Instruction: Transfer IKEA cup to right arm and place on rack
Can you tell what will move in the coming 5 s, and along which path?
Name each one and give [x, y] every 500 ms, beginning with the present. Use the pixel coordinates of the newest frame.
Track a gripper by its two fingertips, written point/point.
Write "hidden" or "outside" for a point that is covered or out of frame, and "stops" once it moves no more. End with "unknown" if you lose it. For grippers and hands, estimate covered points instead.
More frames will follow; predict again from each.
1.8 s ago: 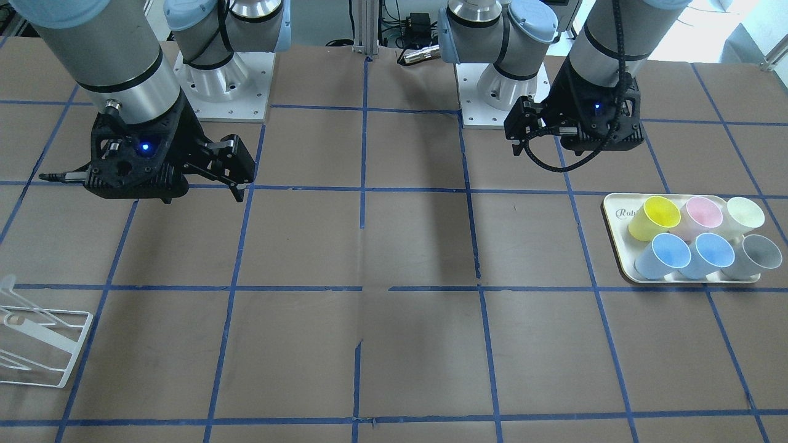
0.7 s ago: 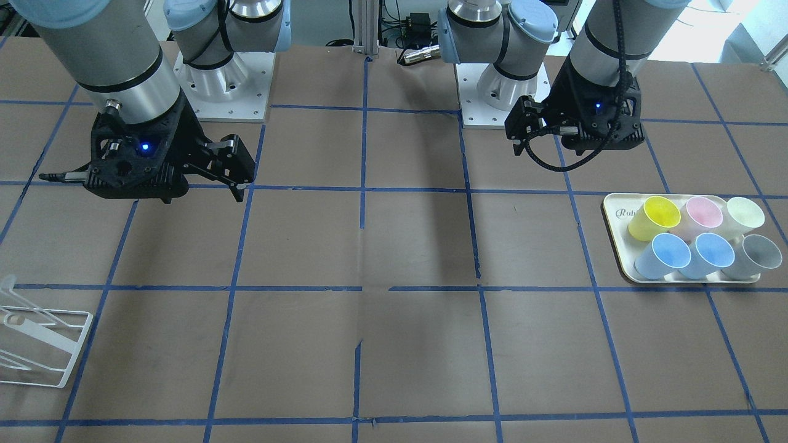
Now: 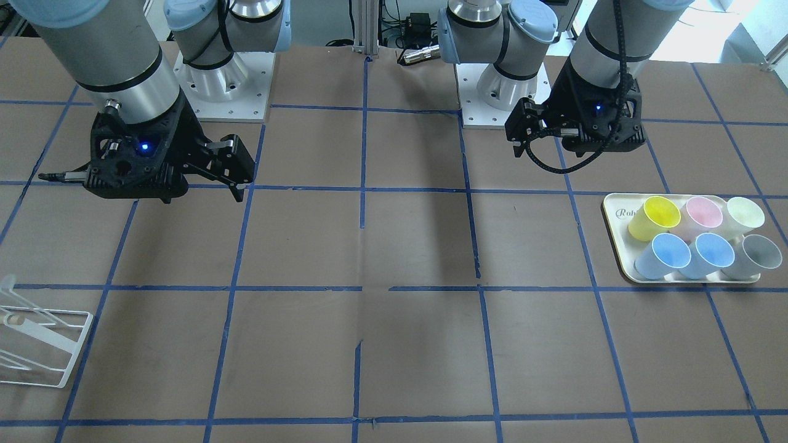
robot's left gripper: [573, 154]/[518, 154] [574, 154]/[518, 154] [574, 154]/[518, 154] [574, 154]/[518, 154] [574, 154]/[518, 154] [574, 154]/[518, 154] [574, 155]/[519, 155] [574, 155]/[519, 155] [574, 155]/[519, 156] [574, 156]/[519, 156] [583, 166]/[527, 165]

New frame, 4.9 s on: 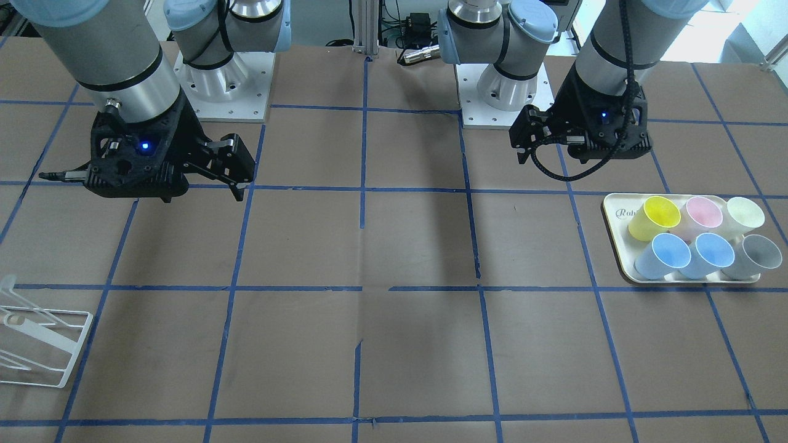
light blue cup: [662, 256] [662, 256] [662, 256] [662, 256] [662, 256] [662, 256] [662, 256] [662, 256] [660, 253] [658, 250] [638, 243]
robot's left gripper: [578, 161]/[522, 160] [618, 186]/[561, 179] [684, 205]/[629, 187] [715, 227]/[667, 203] [723, 256]/[679, 229] [715, 275]/[673, 246] [703, 280]/[665, 251] [694, 281]/[659, 253] [675, 272]/[666, 265] [671, 264]/[669, 263] [663, 256]/[662, 255]

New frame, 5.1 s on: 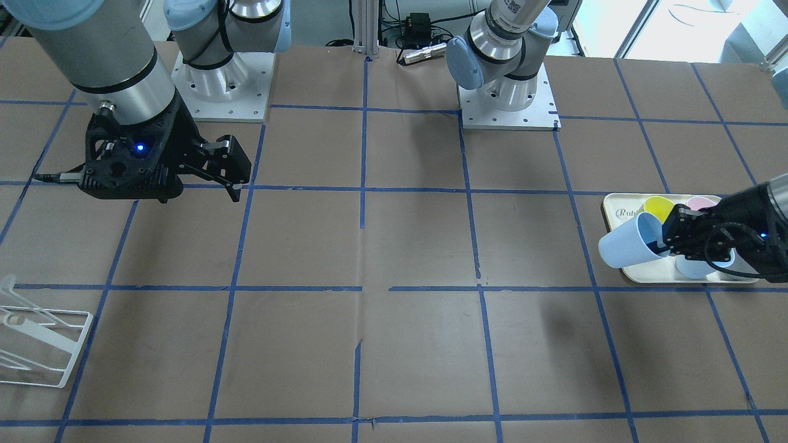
light blue cup: [630, 241] [537, 221] [445, 197] [353, 163] [300, 142] [276, 132] [273, 133] [270, 134] [267, 136] [257, 143] [183, 180]
robot's left gripper: [647, 254]/[646, 253] [555, 242]/[554, 242] [445, 200]/[444, 199] [350, 164]/[350, 163] [294, 139]/[294, 138] [282, 137]/[282, 137] [279, 136]/[279, 136] [275, 137]/[275, 137] [276, 142]/[276, 141] [292, 144]/[293, 139] [353, 166]/[351, 164]
robot's right gripper: [236, 195]/[171, 196] [207, 202]/[145, 205] [201, 177]/[158, 190] [213, 133]/[198, 168] [237, 123]/[241, 161] [231, 121]/[243, 161] [231, 122]/[244, 162] [239, 124]/[248, 159] [245, 126]/[251, 153] [236, 132]/[241, 158] [179, 154]/[177, 175]

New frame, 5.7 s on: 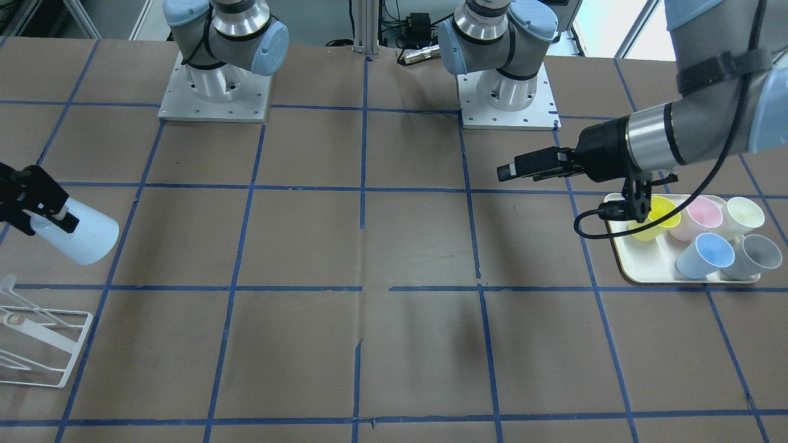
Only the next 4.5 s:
light blue cup: [78, 231] [18, 261] [5, 270] [8, 280] [14, 287] [26, 292] stops
robot's left gripper: [532, 175]/[500, 175] [603, 143]/[554, 146] [577, 138]/[522, 144] [548, 171]/[495, 174] [560, 184]/[505, 182] [562, 174]/[507, 172] stops
robot's right gripper: [76, 225]/[42, 227] [12, 259]/outside outside outside [5, 291]/outside [6, 289]/outside outside [25, 166]/outside [164, 154]/[97, 154] [233, 162]/[167, 161]

